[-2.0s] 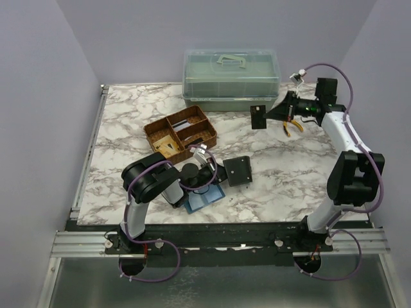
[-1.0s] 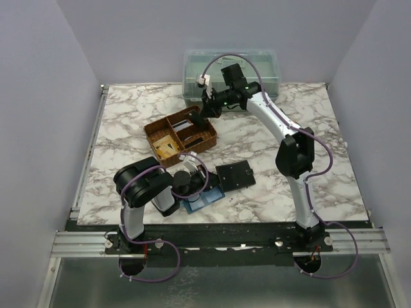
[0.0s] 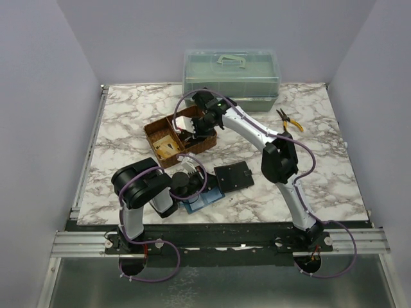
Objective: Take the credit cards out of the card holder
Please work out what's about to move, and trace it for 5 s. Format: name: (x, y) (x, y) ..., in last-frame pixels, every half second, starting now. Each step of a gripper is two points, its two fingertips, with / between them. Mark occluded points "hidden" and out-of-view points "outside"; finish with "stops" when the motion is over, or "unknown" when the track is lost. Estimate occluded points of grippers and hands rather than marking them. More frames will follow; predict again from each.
robot's right gripper: (197, 139)/(197, 138) (193, 128)/(193, 116) (195, 139)/(195, 130) (193, 141)/(193, 136) (192, 145)/(192, 130) (200, 150)/(199, 132) (196, 142)/(194, 122) (193, 141)/(191, 121) (200, 140)/(198, 125) (194, 134)/(195, 126) (194, 137)/(200, 127)

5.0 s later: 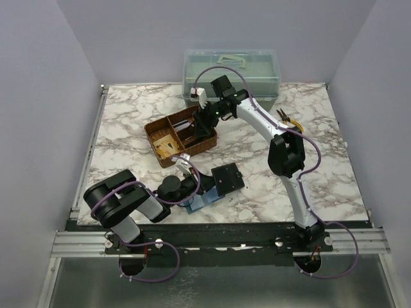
black credit card: (199, 130) (201, 129) (202, 130) (204, 130) (207, 131) (207, 126) (208, 118) (207, 115) (208, 119) (211, 122) (213, 121)
black card holder: (227, 178) (227, 178) (226, 178) (225, 178) (224, 178) (227, 176) (234, 171) (238, 170) (240, 174) (250, 183) (259, 191)
robot's left gripper: (220, 179)/(220, 179) (219, 179)/(219, 179) (219, 179)/(219, 179) (219, 178)/(219, 178) (218, 178)/(218, 178) (218, 178)/(218, 178) (228, 169)/(228, 169) (239, 171)/(239, 171) (233, 168)/(233, 168) (246, 179)/(246, 179) (257, 187)/(260, 188)
robot's right gripper: (194, 137)/(200, 127) (197, 134)/(207, 126) (200, 133)/(210, 124) (199, 137)/(209, 130) (205, 139)/(212, 132) (207, 138)/(213, 130) (205, 131)/(211, 123) (208, 122)/(212, 117) (207, 123)/(211, 118) (210, 124)/(214, 120) (211, 124)/(215, 119)

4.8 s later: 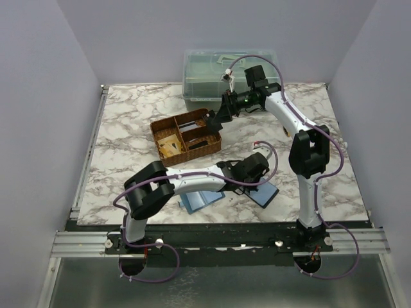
black credit card: (213, 121) (213, 122) (213, 123) (213, 123) (212, 125) (208, 130) (207, 132) (206, 133) (204, 134) (197, 132) (190, 130)
robot's left gripper: (256, 183)/(257, 183) (258, 190)/(265, 193) (255, 192)/(267, 196) (241, 179)/(253, 183) (183, 139)/(195, 135) (184, 134)/(190, 130) (196, 130)/(200, 126) (205, 127)/(205, 127) (200, 131)/(200, 131) (198, 131)/(198, 131) (196, 132)/(196, 132)
robot's right gripper: (211, 124)/(215, 119) (211, 124)/(215, 119) (211, 124)/(215, 120) (211, 125)/(215, 121) (211, 126)/(215, 122) (210, 125)/(211, 125) (210, 126)/(210, 127) (211, 126)/(210, 128) (208, 129)/(207, 131) stops

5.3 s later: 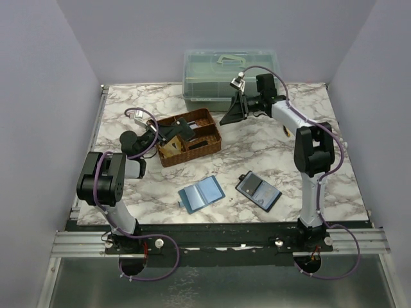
black credit card: (186, 129) (186, 129) (193, 126) hidden hidden hidden hidden (197, 143) stops
robot's left gripper: (181, 127)/(181, 127) (182, 126)/(182, 126) (192, 122)/(192, 122) (204, 128)/(204, 128) (199, 141)/(200, 141) (196, 136)/(200, 140) (188, 120)/(205, 125) (226, 173)/(239, 181) (239, 189)/(254, 199) (239, 173)/(254, 181) (237, 173)/(245, 178)
robot's right gripper: (220, 122)/(218, 124) (217, 125)/(217, 125) (219, 127)/(220, 126) (234, 139)/(234, 135) (240, 149)/(241, 145) (242, 148)/(243, 143) (248, 162)/(249, 152) (256, 189)/(253, 175) (269, 174)/(271, 163) stops

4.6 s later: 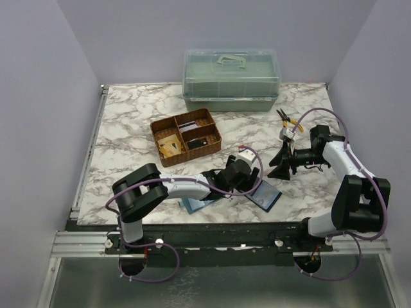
black card holder: (259, 191) (252, 187) (244, 183) (241, 180) stops
robot's left gripper: (238, 173)/(253, 181) (238, 173)/(244, 177) (231, 174)/(231, 174) (219, 170)/(219, 170) (215, 174)/(226, 172) (209, 176)/(225, 177) (240, 183)/(253, 188) (240, 183)/(252, 187) (240, 182)/(253, 187) (241, 182)/(253, 186) (239, 179)/(251, 183)
robot's right gripper: (268, 175)/(269, 164) (268, 175)/(270, 164) (268, 174)/(270, 164) (264, 166)/(266, 162) (260, 162)/(262, 161) (257, 169)/(261, 175) stops

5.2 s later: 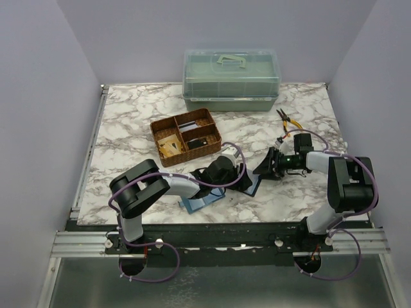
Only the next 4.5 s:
black card holder: (243, 180) (243, 180) (243, 180) (243, 180) (243, 180) (244, 181) (244, 177) (246, 173) stops
robot's left gripper: (239, 179)/(251, 183) (240, 180)/(251, 183) (240, 180)/(251, 182) (240, 180)/(252, 183) (242, 181)/(252, 183) (243, 181)/(253, 184) (235, 178)/(246, 178) (237, 173)/(245, 173) stops
robot's right gripper: (254, 172)/(259, 176) (253, 173)/(258, 178) (253, 172)/(259, 178) (252, 173)/(258, 179) (251, 175)/(255, 179) (252, 175)/(253, 176) (253, 173)/(253, 173) (252, 163)/(252, 162) (253, 168)/(253, 168) (252, 169)/(252, 169)

